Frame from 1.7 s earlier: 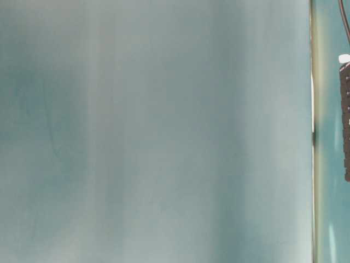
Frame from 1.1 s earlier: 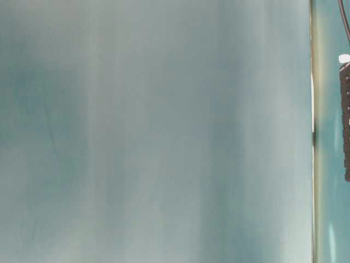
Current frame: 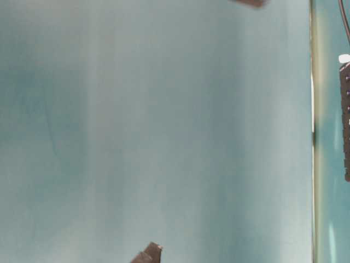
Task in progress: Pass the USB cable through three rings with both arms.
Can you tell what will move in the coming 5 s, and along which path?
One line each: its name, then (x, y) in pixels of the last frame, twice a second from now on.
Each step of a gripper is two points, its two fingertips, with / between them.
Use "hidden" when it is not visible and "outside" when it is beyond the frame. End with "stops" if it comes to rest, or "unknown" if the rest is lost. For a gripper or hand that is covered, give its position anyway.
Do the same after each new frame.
left gripper: (152, 243)/(161, 247) (153, 248)/(163, 252) (155, 253)/(164, 258) (155, 257)/(165, 261) (154, 258)/(163, 262) (152, 258)/(160, 262) (152, 258)/(159, 261) (154, 258)/(161, 261) stops

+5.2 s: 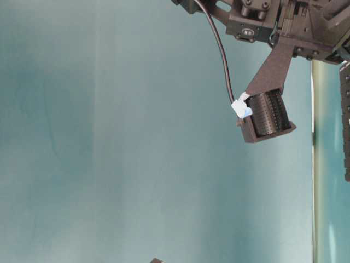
black USB cable: hidden hidden hidden hidden (297, 22) (316, 19) (334, 16) (344, 20) (345, 21) (345, 23) (345, 25)
left gripper: (155, 258)/(162, 261) (155, 258)/(162, 261) (154, 258)/(162, 262) (153, 258)/(160, 262) (152, 259)/(159, 262) (151, 259)/(158, 262) (150, 260)/(156, 262) (150, 259)/(157, 262) (151, 259)/(158, 262) (151, 259)/(158, 262) (167, 248)/(174, 252)

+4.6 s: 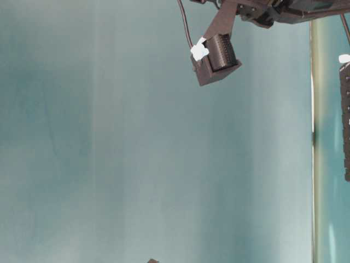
left gripper: (151, 259)/(159, 262) (170, 246)/(177, 250) (188, 233)/(196, 238) (222, 201)/(230, 206) (281, 136)/(288, 142) (331, 84)/(334, 90) (348, 67)/(349, 72) outside outside outside outside

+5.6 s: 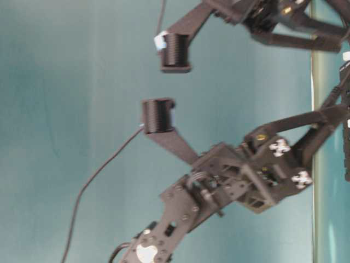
black USB cable: (341, 82) (330, 78) (330, 78) (330, 78) (331, 77) hidden hidden hidden hidden hidden hidden
right gripper: (340, 48)/(349, 36) (319, 75)/(342, 72) (312, 93)/(325, 89) (311, 100)/(318, 95) (321, 93)/(327, 88) outside outside outside outside outside outside
left gripper: (342, 105)/(349, 109) (311, 101)/(318, 107) (310, 101)/(316, 107) (308, 101)/(315, 107) (302, 122)/(318, 126) (288, 146)/(310, 151) (251, 164)/(267, 171) (224, 188)/(235, 200) (221, 200)/(231, 214) (234, 198)/(246, 211) (267, 194)/(282, 206)

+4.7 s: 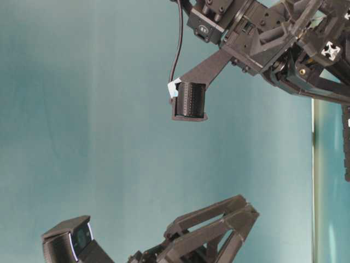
black USB cable: hidden hidden (347, 38) (347, 38) (347, 38) (347, 38) (347, 38) (348, 38) (348, 38) (348, 49) (348, 49)
right gripper: outside outside outside outside outside outside outside (340, 134)/(349, 131) (328, 149)/(349, 153) (337, 152)/(349, 154) (336, 152)/(349, 154)
left gripper: (242, 197)/(256, 210) (283, 193)/(299, 203) (326, 175)/(335, 179) outside outside outside outside (347, 164)/(349, 170) (337, 155)/(346, 161) (333, 152)/(341, 159) (327, 152)/(334, 159)

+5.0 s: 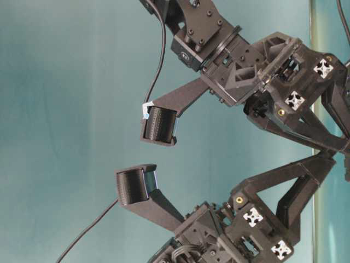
black USB cable: (348, 49) (348, 49) (348, 49) (348, 52) (348, 62) (346, 45) (345, 23) stops
right gripper: (336, 152)/(349, 154) (339, 154)/(349, 156) (342, 156)/(349, 157) (344, 158)/(349, 158) outside outside outside outside outside outside outside
left gripper: (327, 152)/(334, 159) (328, 155)/(335, 163) (329, 159)/(337, 167) (327, 172)/(335, 182) (311, 224)/(324, 237) outside outside outside outside outside (342, 253)/(349, 262)

